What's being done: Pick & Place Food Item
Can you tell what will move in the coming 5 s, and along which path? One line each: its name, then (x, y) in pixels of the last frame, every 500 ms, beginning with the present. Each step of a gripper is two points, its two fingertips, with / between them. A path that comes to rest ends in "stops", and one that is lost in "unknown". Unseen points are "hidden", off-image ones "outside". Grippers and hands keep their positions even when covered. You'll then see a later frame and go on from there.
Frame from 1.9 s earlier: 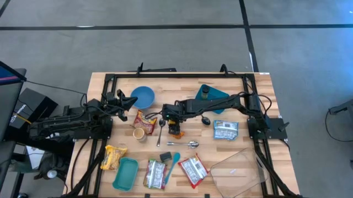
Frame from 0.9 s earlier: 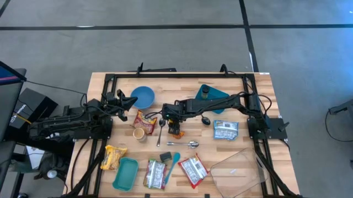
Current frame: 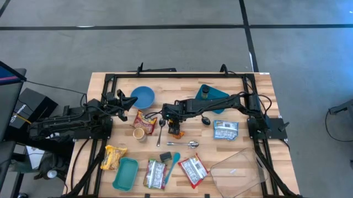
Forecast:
yellow-lidded spice jar: (173, 125) (172, 122) (173, 113) (178, 103) (185, 96) (202, 96) (211, 94) stops
robot's right gripper: (170, 124)/(172, 116) (170, 121)/(171, 114) (173, 112)/(174, 105) (175, 100)/(178, 93) (186, 94)/(189, 87) (202, 94)/(206, 87) (212, 93)/(217, 88) (211, 93)/(217, 89) stops

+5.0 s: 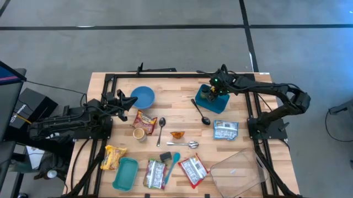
robot's right gripper: (209, 94)/(214, 90) (210, 94)/(215, 89) (209, 94)/(215, 89) (209, 94)/(215, 89) (209, 94)/(215, 89) (209, 94)/(215, 90) (209, 94)/(215, 90) (209, 95)/(215, 89) (212, 95)/(218, 89) (217, 97)/(224, 91) (219, 95)/(224, 91)

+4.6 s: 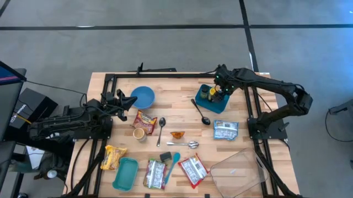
robot's left gripper: (137, 97)/(137, 98) (137, 97)/(137, 97) (137, 97)/(137, 97) (137, 97)/(137, 97) (136, 97)/(136, 97) (143, 107)/(143, 107) (147, 119)/(147, 119) (143, 131)/(143, 131) (139, 140)/(139, 140) (132, 141)/(132, 141) (129, 142)/(129, 142)
robot's right gripper: (217, 97)/(224, 92) (220, 93)/(224, 89) (211, 90)/(211, 90) (202, 93)/(202, 93) stops

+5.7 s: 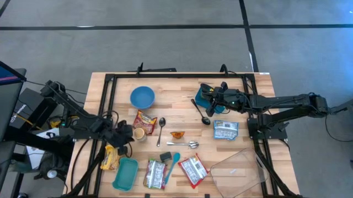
robot's left gripper: (134, 141)/(134, 141) (138, 140)/(138, 140) (139, 140)/(139, 140) (139, 137)/(139, 144) (139, 131)/(141, 144) (141, 131)/(143, 143) (143, 132)/(144, 145) (145, 131)/(147, 143) (146, 130)/(148, 142) (149, 132)/(150, 145) (149, 130)/(152, 143)

